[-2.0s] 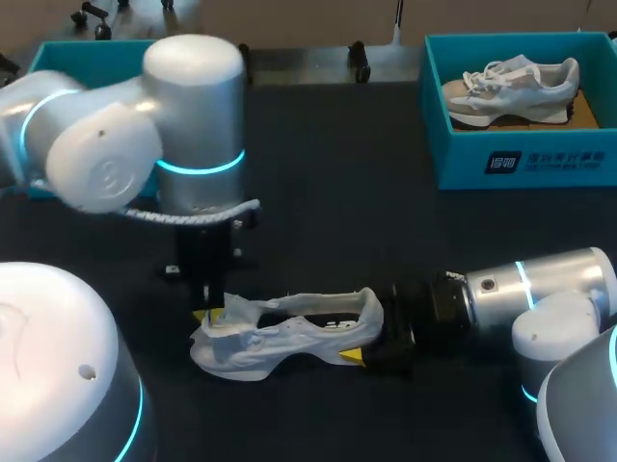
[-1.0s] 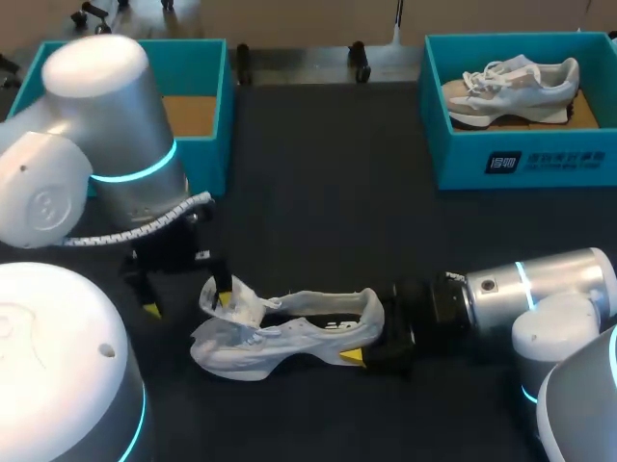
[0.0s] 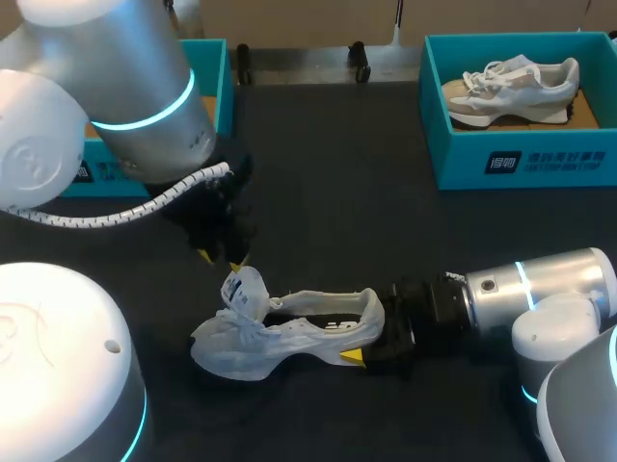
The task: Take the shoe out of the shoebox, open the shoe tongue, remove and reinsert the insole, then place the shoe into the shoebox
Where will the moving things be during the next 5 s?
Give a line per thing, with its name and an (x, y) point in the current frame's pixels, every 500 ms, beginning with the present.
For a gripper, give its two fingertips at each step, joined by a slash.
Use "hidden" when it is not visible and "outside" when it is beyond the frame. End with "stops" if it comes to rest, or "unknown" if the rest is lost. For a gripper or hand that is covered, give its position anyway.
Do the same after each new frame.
robot's left gripper: (216, 257)/(239, 266) (254, 263)/(255, 264) (265, 257)/(265, 258) (288, 291)/(288, 292) (296, 290)/(296, 291) (320, 309)/(320, 310) (322, 309)/(322, 310) (321, 306)/(321, 307) (315, 327)/(315, 327) (301, 338)/(301, 339) (297, 345)/(297, 346)

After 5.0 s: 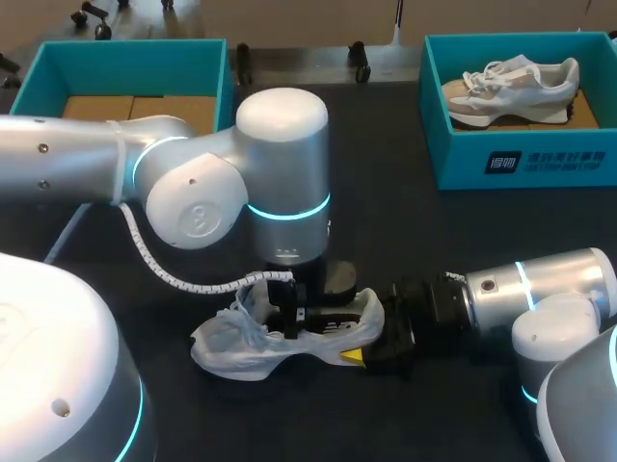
blue and black insole: (291, 334) (291, 334) (291, 334) (291, 333) (291, 329) (294, 321) (297, 313) (304, 312) stops
robot's left gripper: (297, 345)/(297, 346) (300, 334)/(300, 352) (300, 333)/(302, 347) (303, 330)/(304, 333) (301, 321)/(301, 323) (294, 311)/(294, 313) (295, 301)/(296, 303) (313, 307)/(314, 308) (326, 300)/(332, 325) (323, 297)/(329, 323) (331, 301)/(333, 309)

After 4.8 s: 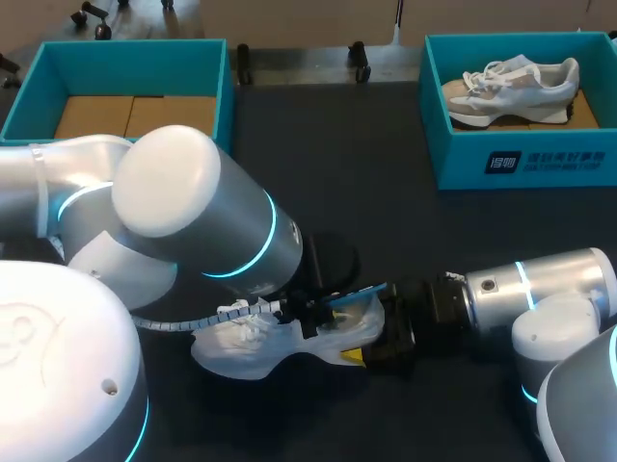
blue and black insole: (307, 313) (307, 313) (307, 313) (307, 313) (307, 313) (308, 311) (313, 306) (336, 291) (362, 265) (385, 231) (377, 202)
robot's left gripper: (326, 295)/(331, 316) (338, 304)/(338, 305) (327, 293)/(335, 324) (324, 293)/(332, 320) (327, 293)/(334, 319) (331, 294)/(337, 313) (339, 299)/(340, 302) (360, 276)/(361, 279) (393, 250)/(394, 252) (417, 216)/(418, 218) (385, 199)/(385, 201)

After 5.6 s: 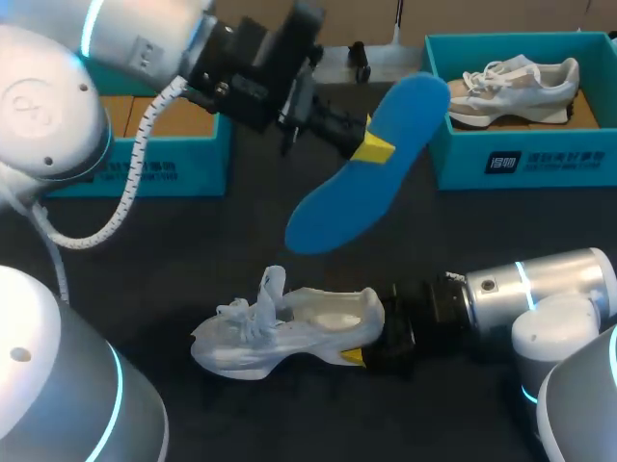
blue and black insole: (367, 167) (362, 145) (357, 123) (347, 106) (316, 104) (304, 109) stops
robot's left gripper: (391, 152)/(390, 155) (383, 79)/(383, 81) (384, 82)/(384, 85) (360, 64)/(359, 67) (329, 63)/(328, 65) (318, 64)/(317, 67) stops
robot's right gripper: (341, 354)/(339, 313) (341, 354)/(339, 313) (341, 354)/(339, 313) (341, 354)/(339, 313) (341, 354)/(339, 313) (341, 354)/(339, 313) (346, 357)/(343, 311) (364, 340)/(360, 298) (364, 313)/(365, 274) (349, 310)/(351, 269) (346, 322)/(349, 279)

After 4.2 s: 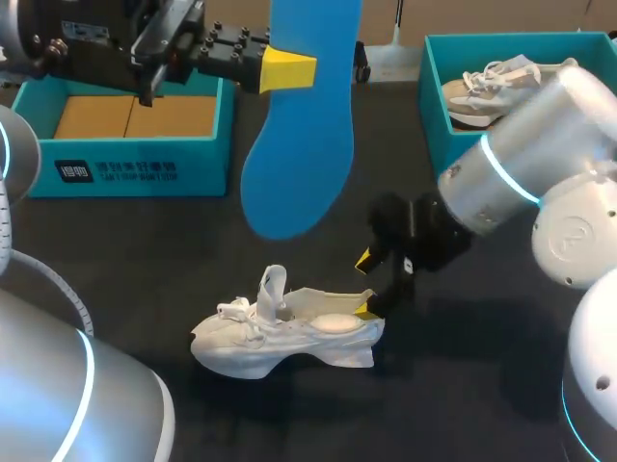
white sneaker: (287, 332) (287, 332) (287, 332) (287, 332) (287, 332) (287, 332) (287, 332) (283, 325) (274, 310) (267, 297) (289, 294)
robot's right gripper: (360, 316)/(362, 273) (349, 311)/(349, 270) (346, 327)/(348, 282) (342, 315)/(345, 271) (335, 306)/(336, 264) (323, 316)/(324, 276) (321, 320)/(321, 287) (321, 309)/(321, 306) (312, 301)/(312, 299) (306, 301)/(307, 300) (322, 300)/(324, 299)

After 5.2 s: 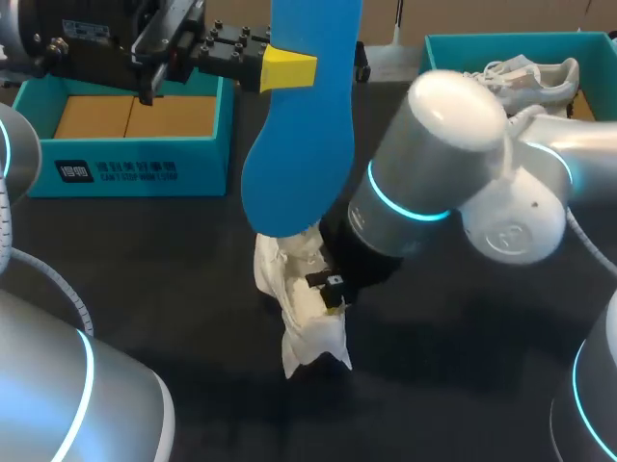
white sneaker: (300, 293) (307, 293) (314, 294) (321, 295) stops
blue and black insole: (302, 111) (302, 111) (302, 111) (302, 111) (302, 111) (302, 111) (302, 111) (302, 111) (302, 111) (302, 111) (308, 86)
robot's left gripper: (316, 67)/(315, 69) (316, 67)/(315, 69) (316, 67)/(315, 69) (316, 67)/(315, 69) (316, 67)/(315, 69) (316, 67)/(315, 69) (316, 67)/(315, 69) (316, 67)/(315, 69) (316, 67)/(315, 69) (316, 67)/(315, 69) (317, 51)/(316, 54)
robot's right gripper: (328, 309)/(330, 309) (339, 313)/(340, 313) (346, 313)/(347, 313) (344, 316)/(346, 316) (336, 315)/(345, 314) (304, 299)/(350, 301) (329, 285)/(375, 290) (344, 259)/(382, 271) (379, 244)/(407, 260) (400, 209)/(420, 232) (416, 195)/(431, 221)

